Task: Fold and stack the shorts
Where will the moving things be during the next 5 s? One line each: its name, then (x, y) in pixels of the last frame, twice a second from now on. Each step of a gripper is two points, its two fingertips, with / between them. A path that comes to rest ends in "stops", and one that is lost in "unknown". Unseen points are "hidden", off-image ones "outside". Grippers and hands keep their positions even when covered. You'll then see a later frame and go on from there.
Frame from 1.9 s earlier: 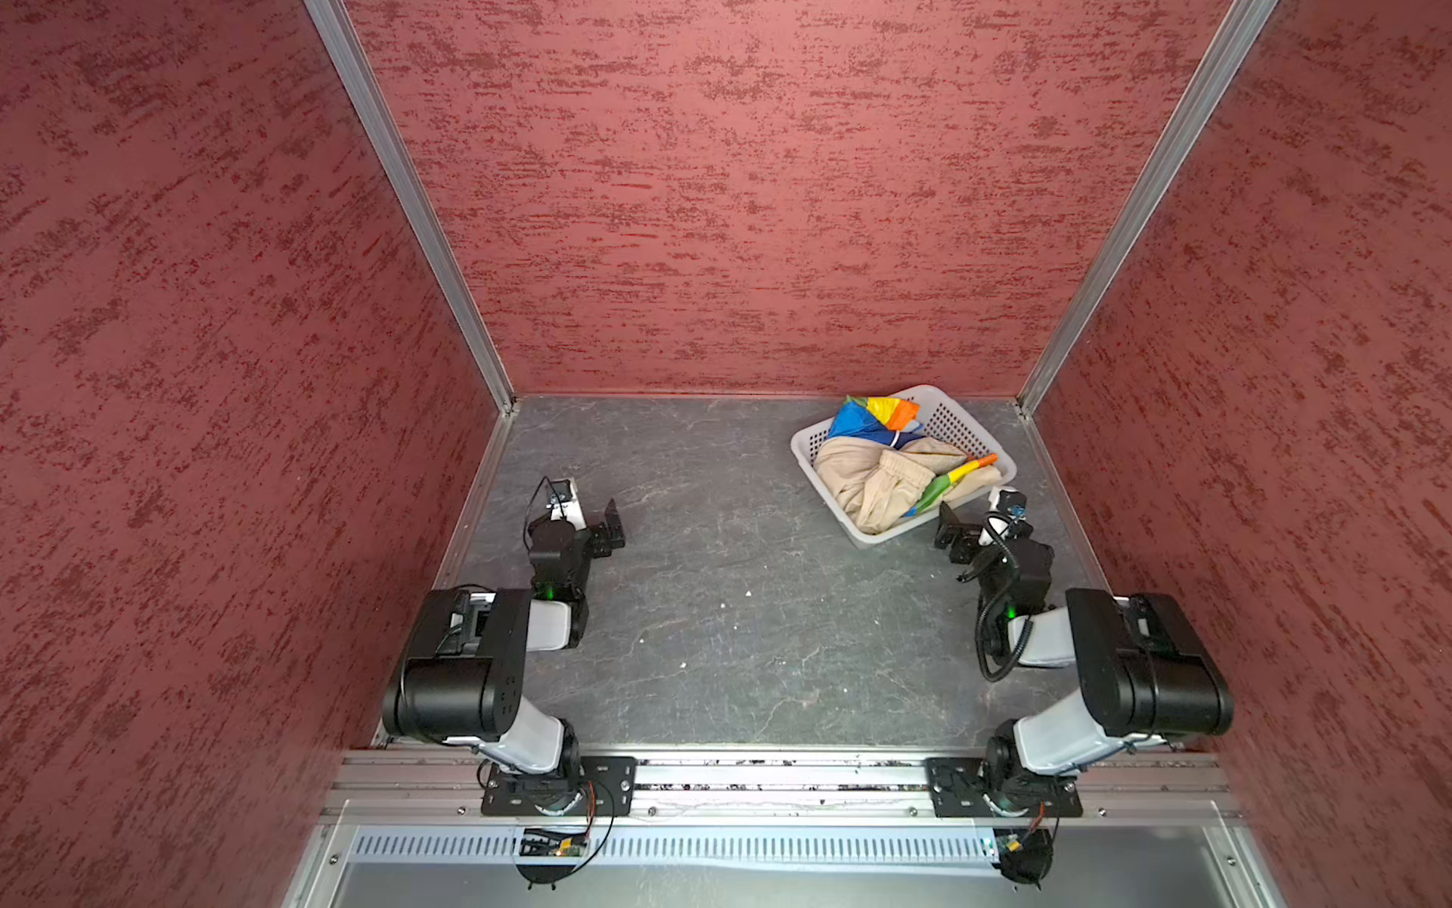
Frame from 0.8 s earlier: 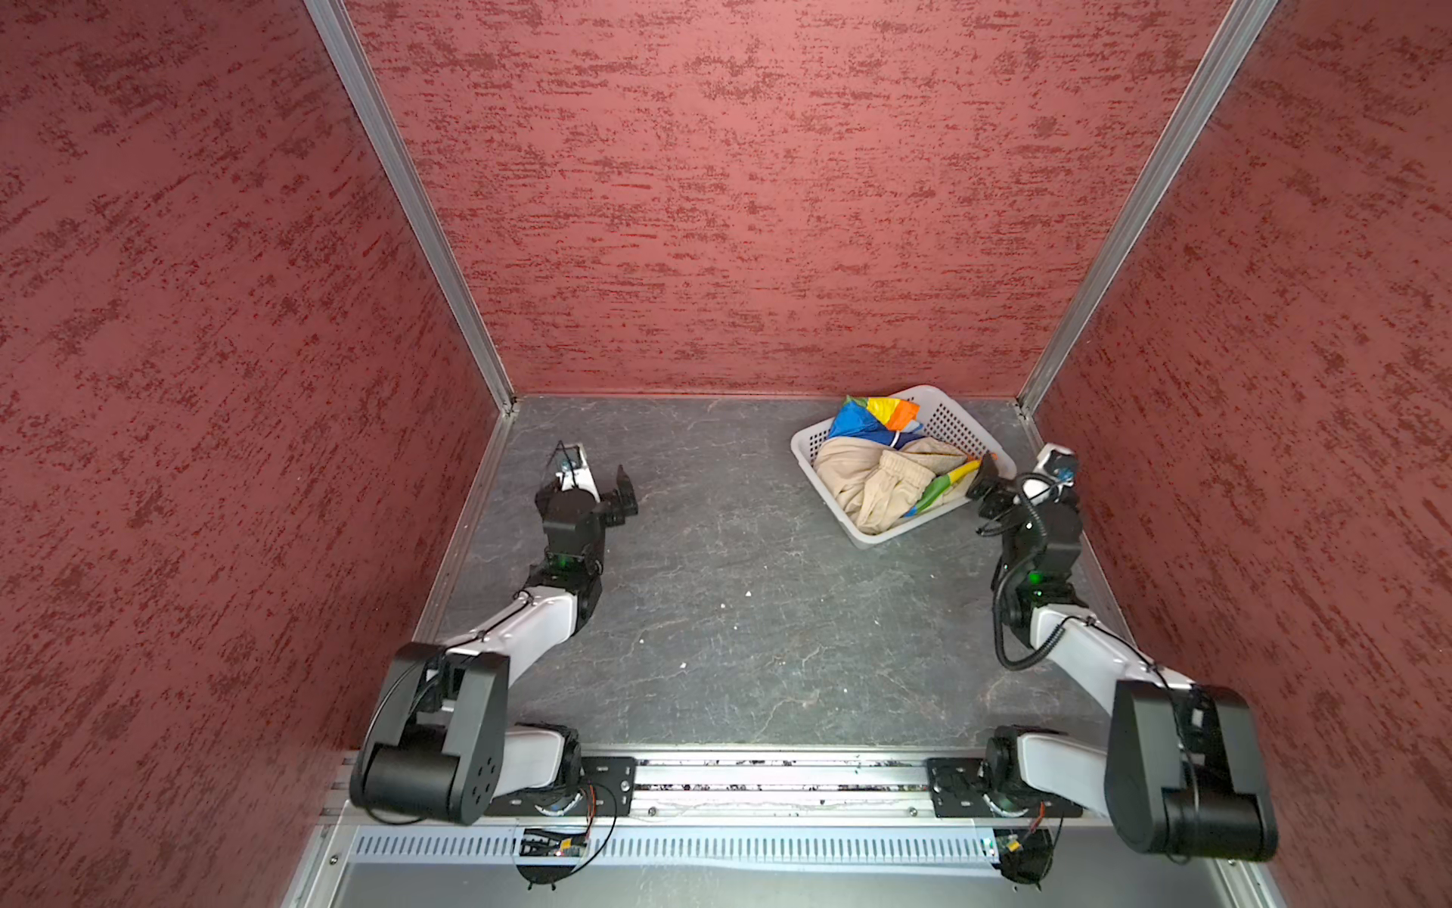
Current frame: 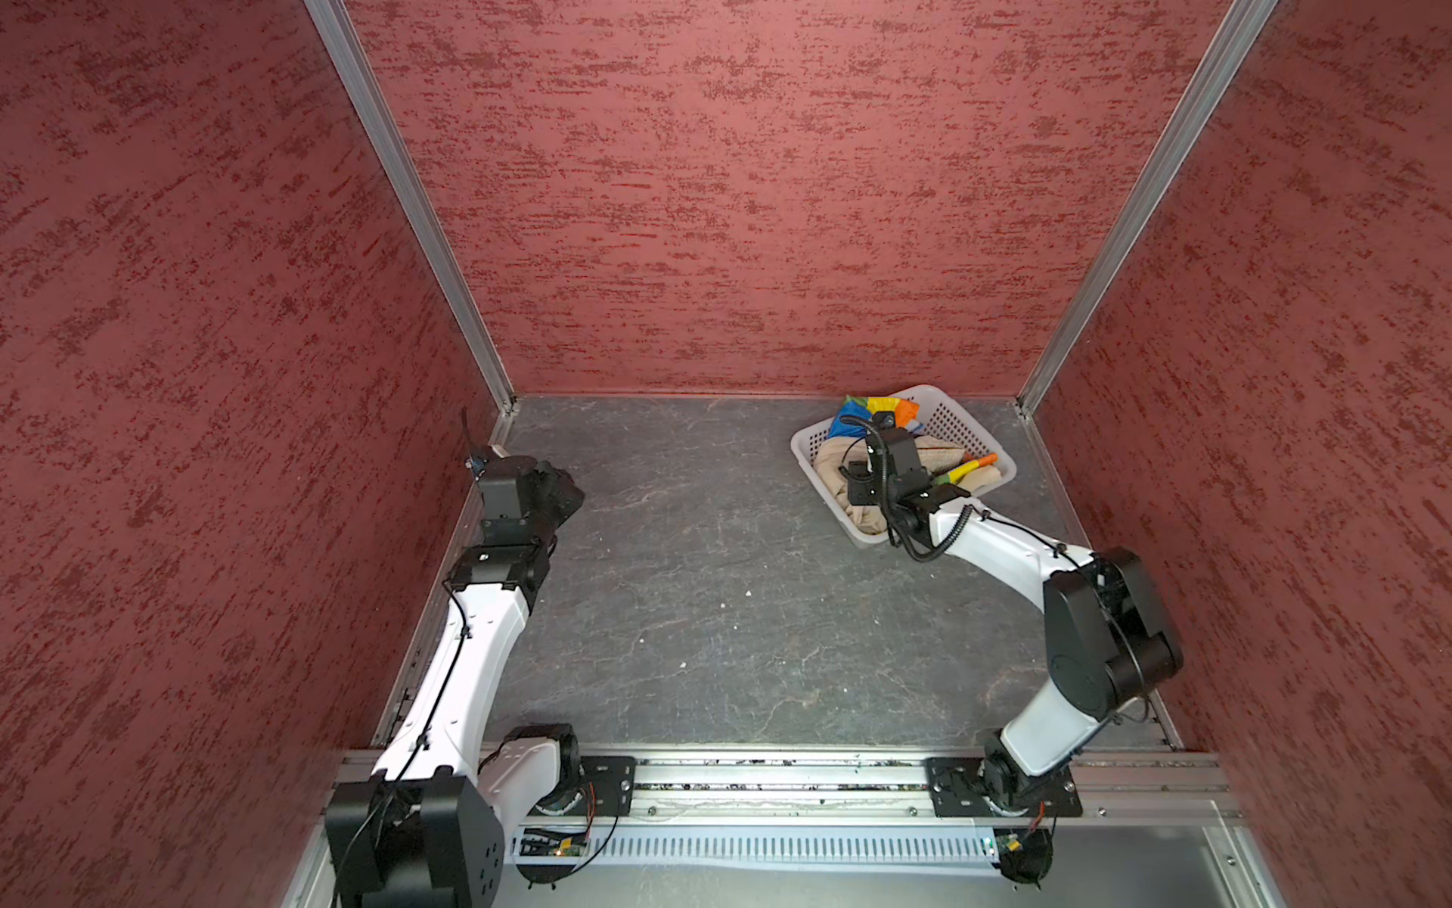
beige shorts: (887, 477) (887, 477) (879, 475) (879, 451) (892, 393) (905, 334) (850, 394) (776, 489) (733, 539) stops
white plastic basket: (903, 463) (903, 463) (903, 463) (909, 463) (923, 463) (937, 463) stops
multicoloured shorts: (901, 447) (901, 447) (901, 447) (906, 447) (920, 447) stops
robot's left gripper: (545, 495)/(567, 474) (659, 507)/(686, 491) (773, 484)/(800, 476) (811, 483)/(836, 476) (843, 490)/(868, 483) (835, 478)/(860, 472) (689, 433)/(716, 416) (610, 490)/(653, 462) (578, 521)/(624, 489) (617, 561)/(644, 538) (643, 534)/(672, 507)
robot's right gripper: (853, 471)/(882, 471) (863, 458)/(910, 470) (897, 464)/(920, 475) (921, 378)/(923, 378) (993, 237)/(995, 238) (973, 174)/(974, 174) (933, 191)/(934, 191) (759, 373)/(760, 373) (629, 460)/(659, 455) (784, 468)/(818, 465) (860, 499)/(906, 497)

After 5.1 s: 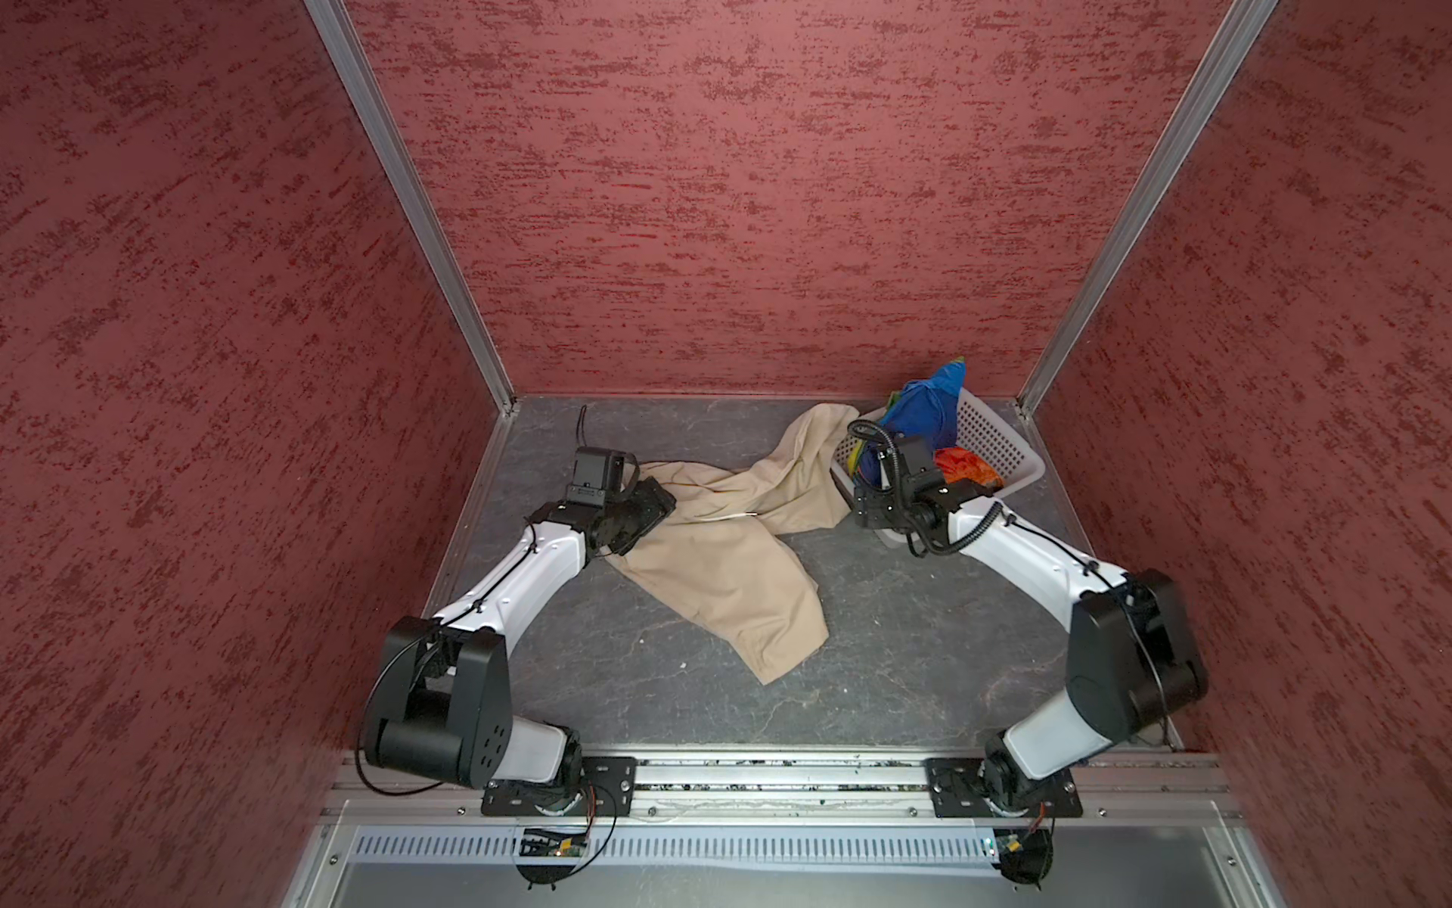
beige shorts: (731, 540) (731, 540) (731, 540) (731, 540) (731, 540) (728, 539) (718, 535) (717, 525) (731, 481) (728, 420) (687, 409)
white plastic basket: (939, 463) (978, 465) (970, 456) stops
multicoloured shorts: (926, 440) (971, 443) (962, 439) stops
robot's left gripper: (644, 527)/(674, 499) (625, 534)/(657, 503) (618, 543)/(650, 511) (587, 549)/(612, 522) (589, 531)/(609, 512) (591, 529)/(592, 528) (581, 539)/(581, 538) (580, 540)/(581, 539) (570, 456)/(571, 455) (545, 328)/(545, 327) (536, 262)/(536, 261)
robot's right gripper: (858, 506)/(901, 504) (866, 486)/(878, 488) (857, 463)/(880, 465) (811, 442)/(850, 435) (808, 575)/(839, 560) (784, 641)/(806, 629) (758, 672)/(777, 657) (767, 651)/(767, 651) (857, 476)/(857, 476) (946, 317)/(946, 317) (934, 287)/(934, 287)

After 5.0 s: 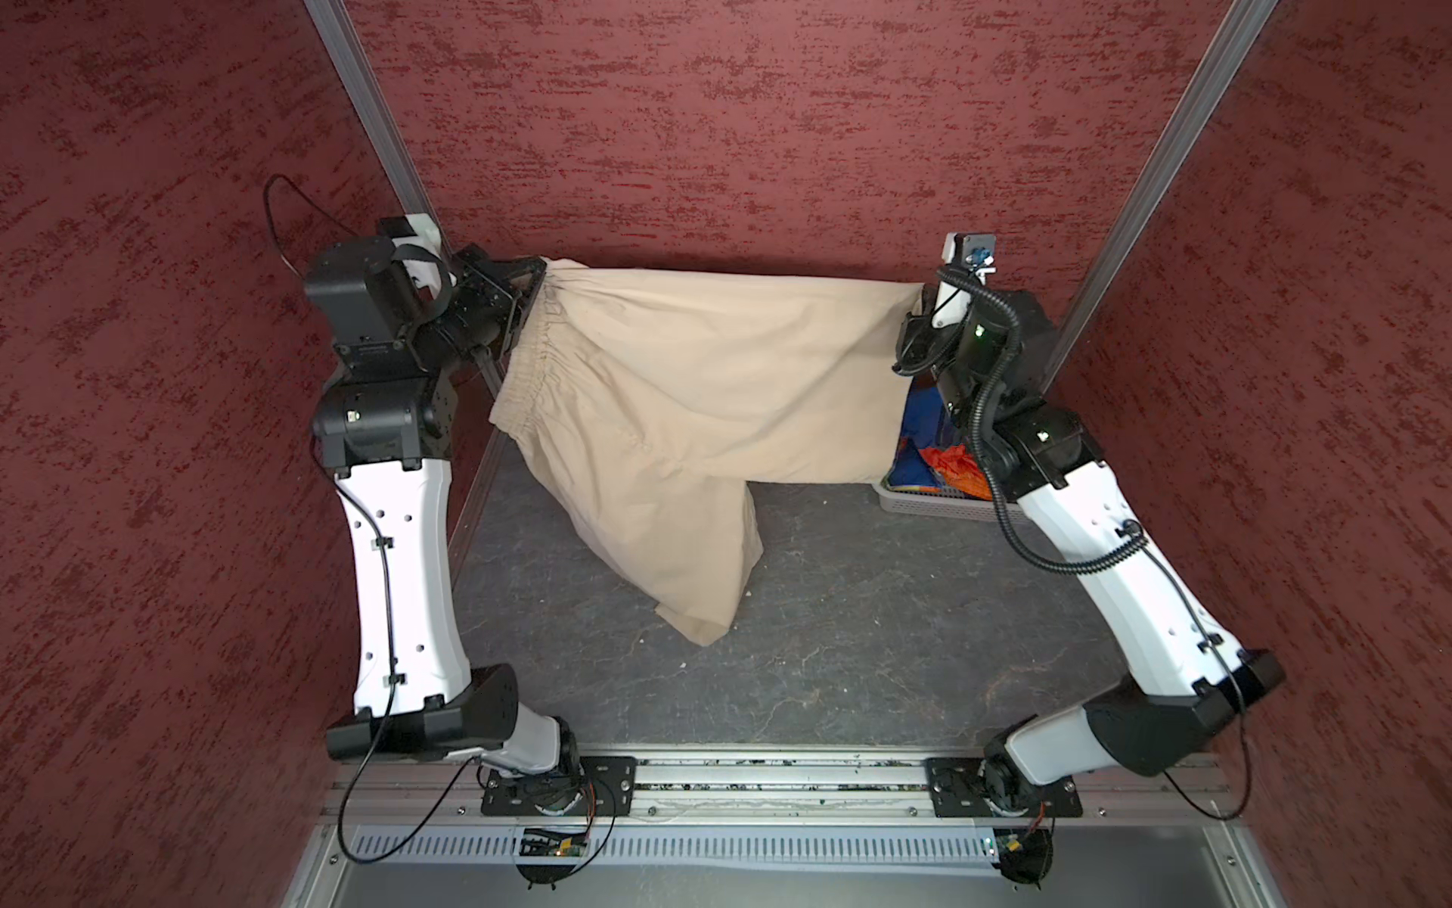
beige shorts: (687, 409) (737, 302) (703, 336) (685, 415) (717, 302) (703, 411) (679, 469) (670, 496) (674, 506) (689, 525) (719, 549)
robot's left gripper: (536, 262)/(536, 261) (528, 205)/(528, 204) (523, 232)/(524, 230) (549, 298)/(549, 297) (560, 213)/(560, 212) (555, 401)/(555, 401) (570, 546)/(571, 546) (572, 580)/(572, 579) (572, 590)/(572, 589) (575, 606)/(578, 591) (562, 611)/(568, 580)
robot's right gripper: (934, 287)/(934, 287) (987, 186)/(987, 186) (950, 236)/(950, 236) (868, 307)/(868, 307) (922, 200)/(922, 200) (917, 402)/(917, 402) (932, 525)/(932, 525) (810, 500)/(810, 500) (800, 522)/(800, 522) (839, 567)/(839, 567) (891, 637)/(891, 637)

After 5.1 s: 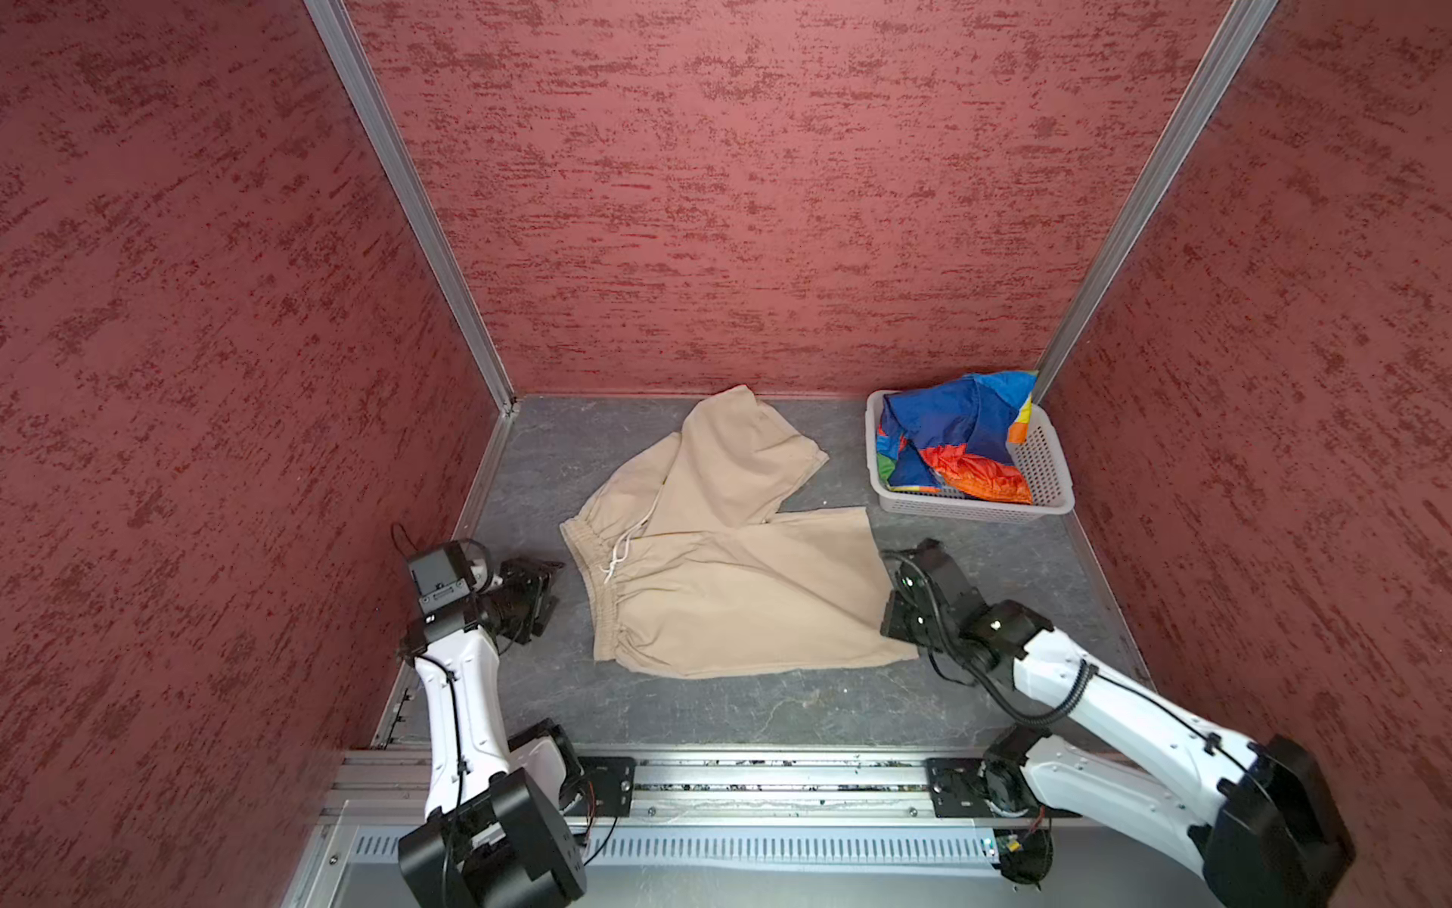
robot's left gripper: (557, 596)/(565, 564) (571, 493)/(585, 465) (608, 482)/(622, 463) (614, 489)/(626, 472) (613, 493)/(625, 476) (603, 495)/(614, 481) (604, 494)/(617, 478) (588, 475)/(619, 445) (595, 651)/(627, 624) (604, 682)/(636, 655) (610, 673)/(630, 656)
robot's right gripper: (887, 613)/(887, 613) (787, 462)/(817, 461) (794, 415)/(821, 415) (793, 434)/(817, 434) (798, 449)/(813, 449) (829, 476)/(829, 476) (834, 486)/(843, 487) (829, 489)/(857, 489) (887, 620)/(903, 621) (884, 658)/(915, 662) (887, 657)/(897, 658)

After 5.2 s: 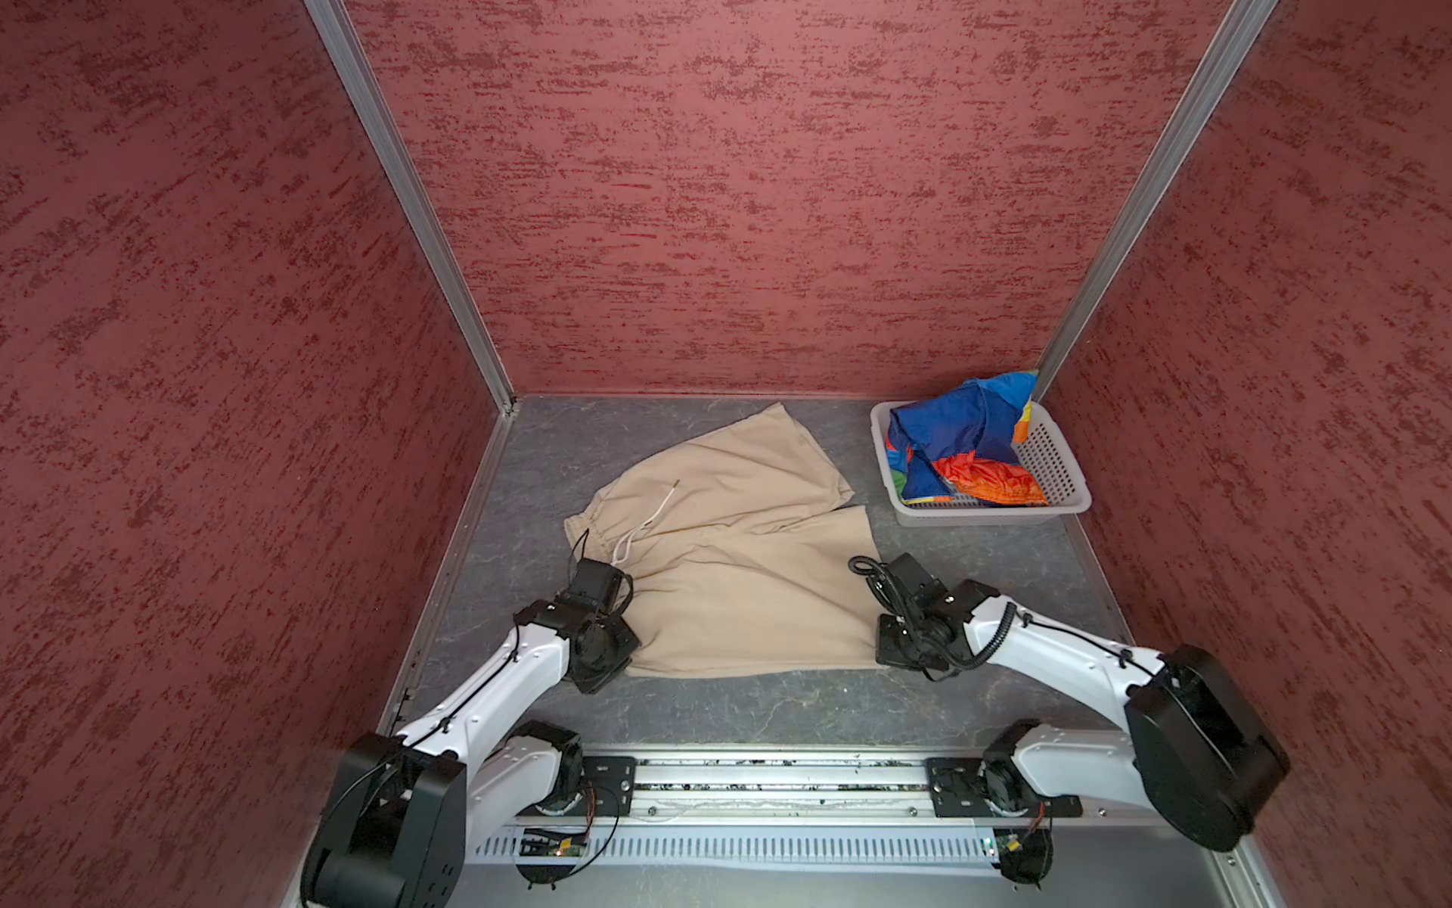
beige shorts: (737, 561) (724, 535) (722, 514) (728, 509) (721, 510) (714, 513) (709, 519) (699, 526) (689, 532) (687, 533) (708, 545)
robot's left gripper: (622, 663)/(624, 662) (612, 625)/(614, 624) (596, 561)/(598, 560) (590, 533)/(591, 531) (597, 565)/(598, 563) (588, 567)/(590, 565) (583, 548)/(585, 547) (579, 587)/(580, 585) (545, 622)/(562, 586) (567, 559)/(582, 539) (639, 585)/(651, 574)
robot's right gripper: (890, 656)/(891, 656) (896, 579)/(896, 579) (893, 478)/(893, 478) (833, 422)/(834, 422) (785, 425)/(788, 425) (789, 409)/(801, 411) (784, 434)/(805, 436) (712, 503)/(733, 499) (716, 501)/(739, 497) (755, 428)/(776, 428) (773, 490)/(794, 489)

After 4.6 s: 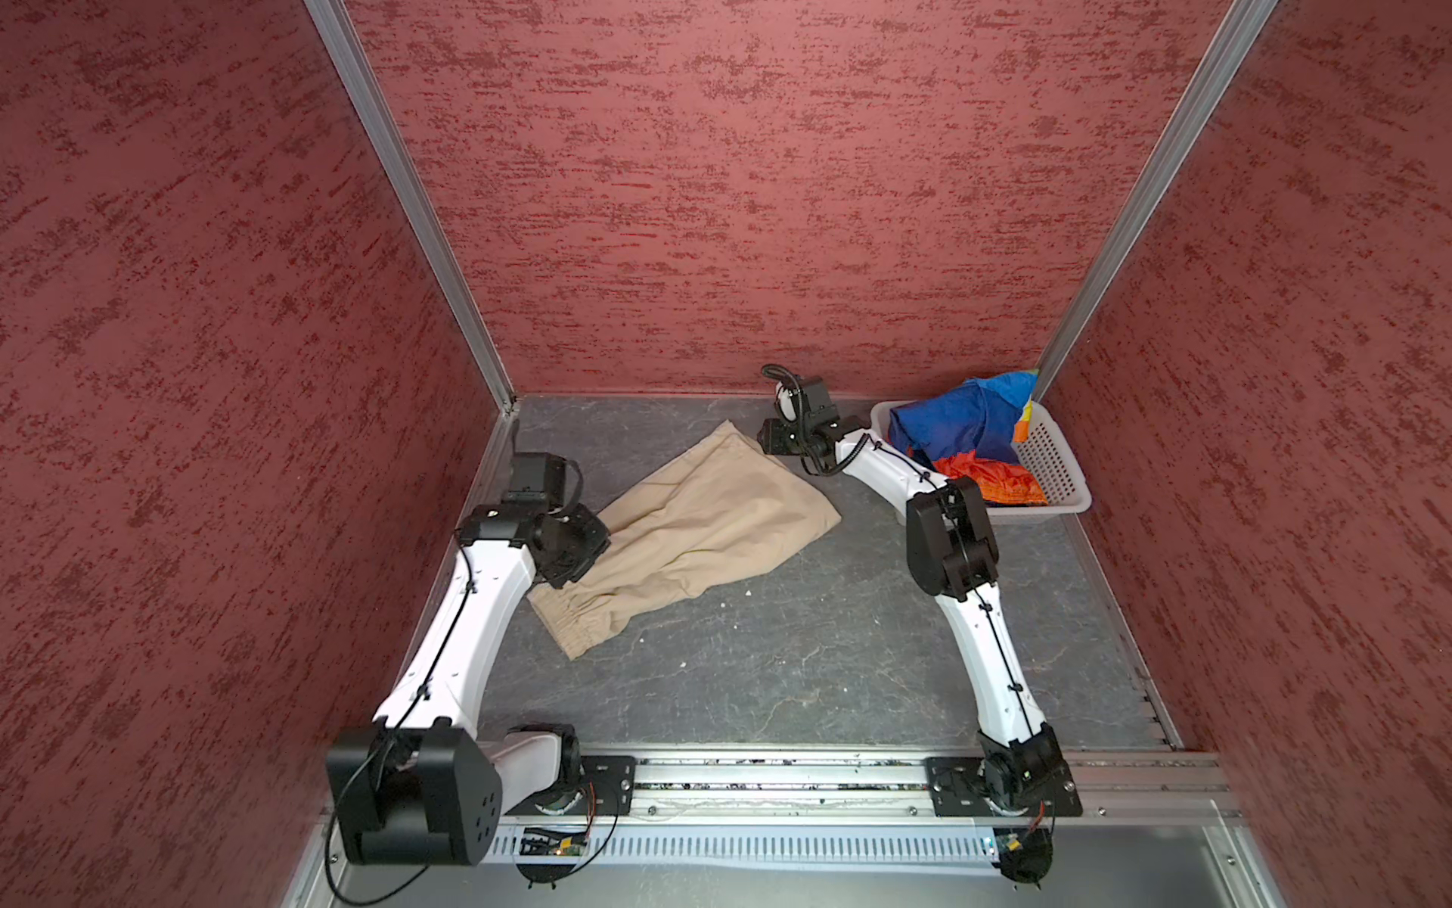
beige shorts: (687, 533) (713, 548) (738, 567) (746, 574) (746, 574) (758, 553) (758, 549) (752, 549) (751, 549) (749, 550) (736, 555)
robot's left gripper: (593, 559)/(606, 545) (638, 597)/(650, 586) (617, 650)/(633, 634) (609, 660)/(624, 642) (610, 659)/(624, 642) (614, 653)/(627, 637) (613, 652)/(627, 637) (584, 625)/(605, 596) (597, 641)/(616, 609) (601, 631)/(605, 623) (583, 648)/(589, 633)
robot's right gripper: (759, 436)/(778, 436) (779, 498)/(801, 498) (826, 552)/(850, 558) (811, 483)/(837, 486) (819, 509)/(824, 510) (846, 468)/(846, 468) (827, 456)/(845, 460) (702, 506)/(727, 493) (719, 573)/(743, 561) (770, 583)/(794, 580) (804, 571)/(829, 574)

